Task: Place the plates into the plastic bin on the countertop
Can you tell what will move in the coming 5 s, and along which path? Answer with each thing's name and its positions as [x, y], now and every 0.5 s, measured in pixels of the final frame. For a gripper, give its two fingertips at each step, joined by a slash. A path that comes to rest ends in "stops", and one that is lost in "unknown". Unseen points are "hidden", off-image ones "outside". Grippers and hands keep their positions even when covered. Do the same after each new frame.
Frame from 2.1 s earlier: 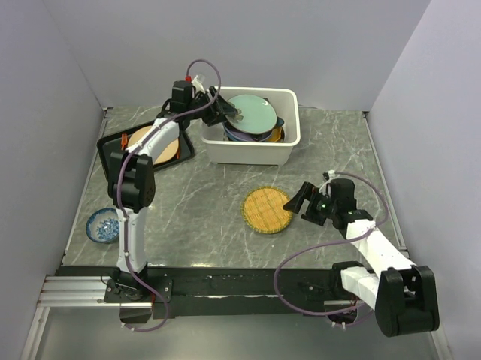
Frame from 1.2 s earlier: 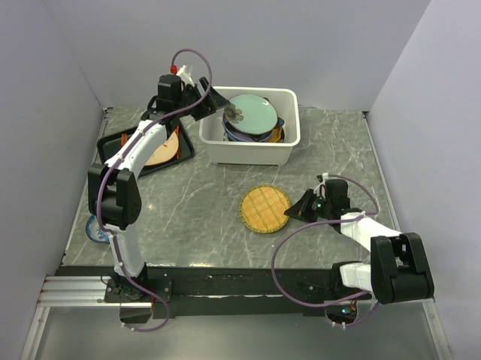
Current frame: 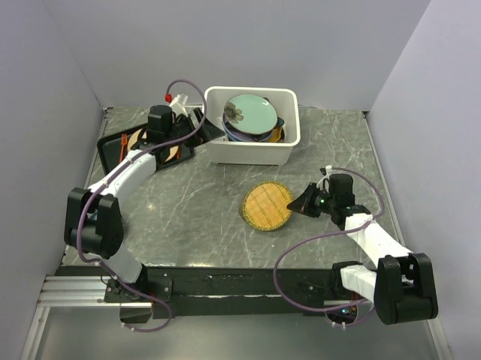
yellow woven bamboo plate: [268, 205] [266, 205] [267, 202] [266, 191] [264, 177] [264, 174] [264, 158] [261, 142] [257, 128] [254, 119] [252, 112]
robot's left gripper: [210, 139]/[224, 133] [216, 156]/[228, 152] [224, 165]/[235, 163] [216, 169]/[230, 166] [207, 171]/[223, 168] [205, 175]/[222, 172] [205, 177]/[222, 175] [199, 180]/[217, 178] [197, 185]/[215, 182] [199, 187]/[217, 184] [201, 192]/[218, 189]
robot's right gripper: [289, 206]/[289, 206] [288, 205]/[288, 205] [288, 202]/[288, 202] [288, 192]/[289, 192] [287, 177]/[288, 177] [287, 174]/[287, 174] [288, 161]/[288, 161] [284, 144]/[285, 145] [280, 130]/[280, 130] [276, 122]/[277, 122] [273, 117]/[273, 117]

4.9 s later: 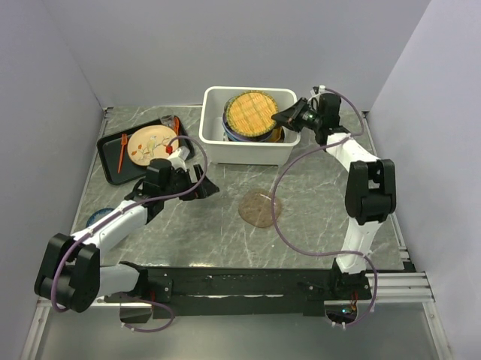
translucent brownish glass plate: [260, 208] [260, 208] [260, 208] [260, 208] [260, 208] [260, 208] [261, 208] [264, 208] [264, 204] [263, 195] [263, 183]
robot's left gripper: [201, 191]/[218, 189] [199, 195]/[215, 192] [201, 197]/[217, 194] [218, 203]/[233, 202] [229, 201]/[243, 200] [236, 206]/[244, 205] [243, 208]/[245, 208] [246, 204]/[246, 204] [246, 200]/[246, 200] [244, 190]/[244, 190] [244, 177]/[244, 177]
robot's right gripper: [273, 117]/[273, 118] [271, 109]/[271, 109] [265, 112]/[271, 120] [269, 109]/[280, 121] [272, 111]/[285, 123] [278, 111]/[293, 121] [280, 121]/[295, 131] [290, 127]/[306, 137] [292, 139]/[308, 149] [291, 156]/[307, 165] [292, 166]/[310, 175]

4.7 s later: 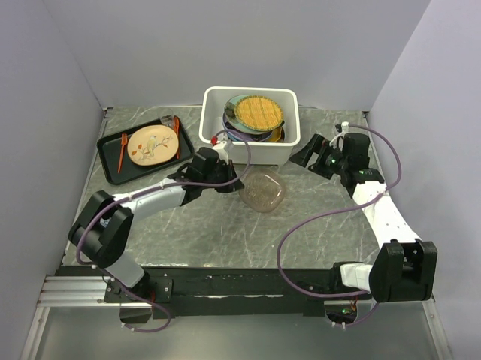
translucent brownish glass plate: [262, 191] [263, 175] [265, 162] [262, 143] [259, 125] [256, 109] [257, 111] [258, 111] stops
robot's left gripper: [243, 186]/[243, 186] [244, 171]/[244, 171] [245, 159]/[245, 159] [231, 142]/[231, 142] [235, 121]/[235, 121] [237, 108]/[237, 108] [235, 111]/[235, 111] [221, 114]/[239, 109] [198, 113]/[221, 107] [176, 137]/[200, 130] [167, 152]/[190, 144]
robot's right gripper: [291, 158]/[308, 167] [293, 169]/[311, 178] [295, 177]/[314, 187] [297, 181]/[316, 191] [298, 185]/[317, 195] [297, 190]/[317, 199] stops

